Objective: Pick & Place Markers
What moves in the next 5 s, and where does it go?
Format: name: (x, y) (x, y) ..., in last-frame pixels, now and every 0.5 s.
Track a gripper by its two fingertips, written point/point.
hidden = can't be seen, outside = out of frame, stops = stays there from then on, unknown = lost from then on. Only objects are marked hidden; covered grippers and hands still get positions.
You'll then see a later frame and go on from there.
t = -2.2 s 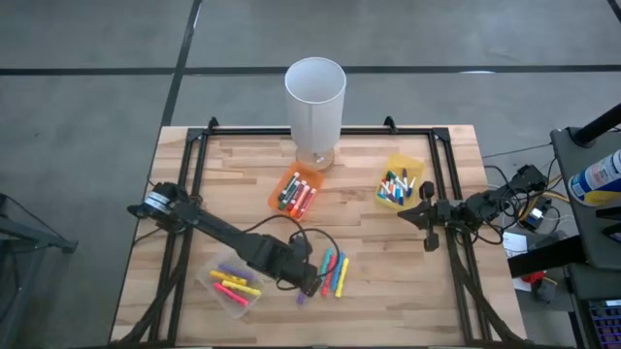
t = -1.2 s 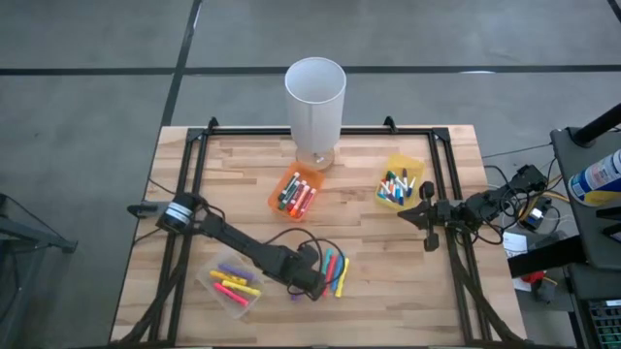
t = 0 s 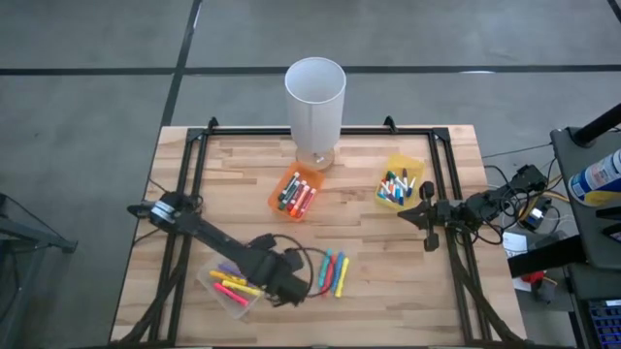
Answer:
teal marker: (325, 268) (325, 268) (325, 268) (325, 268) (325, 268) (325, 268) (325, 268) (325, 268) (318, 268) (297, 270) hidden
robot's left gripper: (276, 267)/(277, 270) (246, 279)/(246, 282) (235, 275)/(234, 280) (241, 274)/(241, 282) (290, 260)/(295, 267) (320, 240)/(326, 245) (328, 254)/(333, 259) (323, 259)/(328, 264) (312, 263)/(315, 267) (296, 259)/(298, 262) (260, 262)/(260, 265)

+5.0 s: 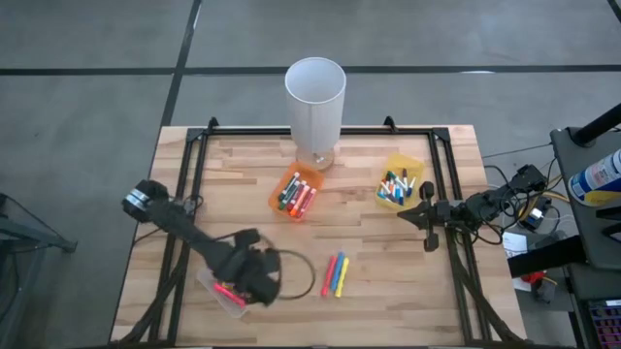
robot's left gripper: (260, 262)/(260, 265) (235, 276)/(235, 279) (234, 279)/(234, 285) (234, 279)/(235, 287) (238, 280)/(240, 288) (275, 267)/(279, 275) (315, 253)/(318, 262) (335, 261)/(335, 270) (319, 242)/(320, 251) (318, 233)/(319, 242) (320, 238)/(321, 247)
robot's right gripper: (397, 215)/(397, 215) (397, 215)/(397, 215) (397, 215)/(397, 214) (397, 215)/(397, 215) (397, 215)/(397, 215) (397, 215)/(397, 215) (398, 214)/(398, 214) (400, 226)/(400, 226) (391, 237)/(390, 234) (368, 255)/(365, 243) (357, 274)/(352, 263)

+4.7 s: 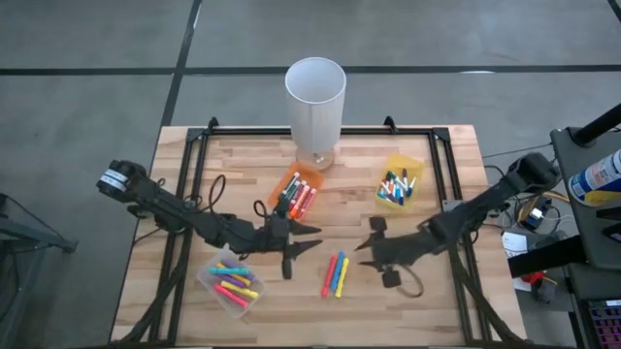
yellow marker: (342, 277) (342, 277) (342, 277) (343, 273) (345, 263) (347, 253) (336, 247) (324, 241) (324, 241) (317, 250) hidden
robot's left gripper: (321, 230)/(322, 239) (320, 237)/(321, 247) (320, 240)/(320, 249) (320, 240)/(320, 249) (320, 240)/(320, 249) (320, 240)/(320, 250) (320, 240)/(321, 250) (321, 239)/(321, 249) (321, 241)/(321, 246) (315, 247)/(315, 251) (271, 267)/(271, 271)
robot's right gripper: (359, 262)/(356, 250) (353, 278)/(348, 268) (350, 280)/(344, 272) (351, 281)/(348, 277) (351, 281)/(350, 278) (350, 256)/(349, 253) (339, 246)/(338, 242) (326, 243)/(326, 239) (325, 244)/(325, 237) (342, 250)/(340, 236) (346, 255)/(344, 242)

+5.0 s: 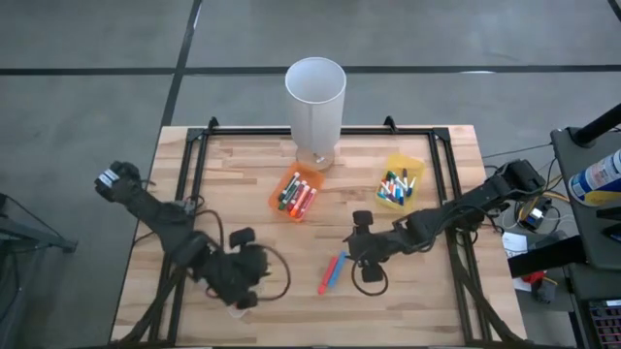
robot's left gripper: (271, 267)/(271, 271) (242, 277)/(242, 281) (234, 276)/(234, 284) (259, 273)/(260, 281) (304, 279)/(307, 287) (334, 277)/(334, 286) (340, 285)/(337, 294) stops
robot's right gripper: (346, 255)/(344, 242) (341, 257)/(339, 243) (340, 257)/(339, 243) (342, 260)/(339, 246) (346, 264)/(343, 251) (355, 276)/(351, 263) (353, 272)/(350, 259) (347, 261)/(343, 249) (344, 264)/(340, 253) (341, 269)/(339, 262) (347, 272)/(346, 269)

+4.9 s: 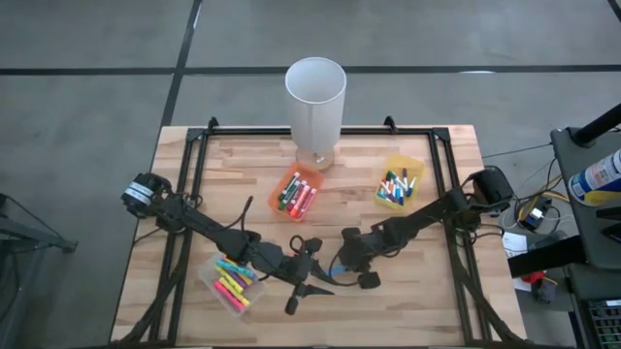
blue marker: (343, 268) (341, 262) (338, 257) (335, 254) (334, 260) (333, 260) (333, 260) hidden hidden hidden hidden
robot's left gripper: (337, 284)/(334, 293) (336, 284)/(333, 293) (337, 248)/(338, 257) (337, 252)/(339, 261) (338, 253)/(339, 264) (338, 252)/(340, 265) (339, 256)/(339, 261) (315, 254)/(316, 258) (263, 266)/(263, 270) (228, 271)/(229, 275) (226, 270)/(228, 278)
robot's right gripper: (345, 271)/(344, 268) (351, 259)/(350, 256) (361, 244)/(361, 241) (347, 259)/(347, 255) (345, 265)/(345, 262) (345, 265)/(345, 262) (345, 271)/(345, 258) (353, 272)/(353, 253) (352, 268)/(352, 249) stops

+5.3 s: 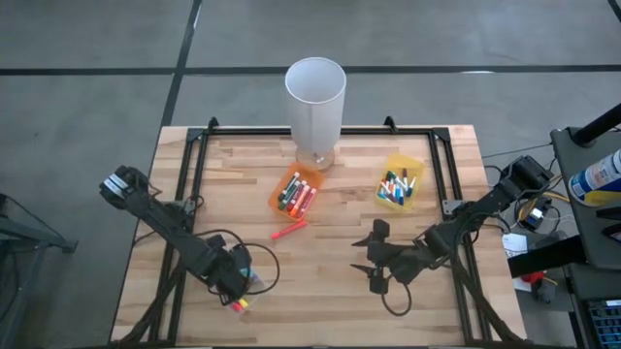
red marker: (288, 230) (288, 230) (288, 230) (288, 230) (288, 230) (290, 232) (293, 236) (294, 248) (298, 249) (305, 251) (308, 251)
robot's left gripper: (226, 269)/(230, 279) (279, 274)/(282, 285) (283, 242)/(288, 252) (278, 225)/(283, 234) (279, 228)/(283, 237) (281, 232)/(283, 239) (284, 239)/(285, 241) (281, 252)/(281, 253) (283, 250)/(283, 251) (290, 251)/(290, 252) (294, 251)/(294, 252)
robot's right gripper: (351, 264)/(353, 246) (347, 267)/(348, 249) (337, 276)/(338, 259) (336, 277)/(336, 260) (336, 277)/(336, 260) (336, 277)/(336, 260) (336, 277)/(336, 260) (337, 277)/(337, 260) (337, 277)/(336, 260) (322, 266)/(320, 249) (320, 259)/(318, 244)

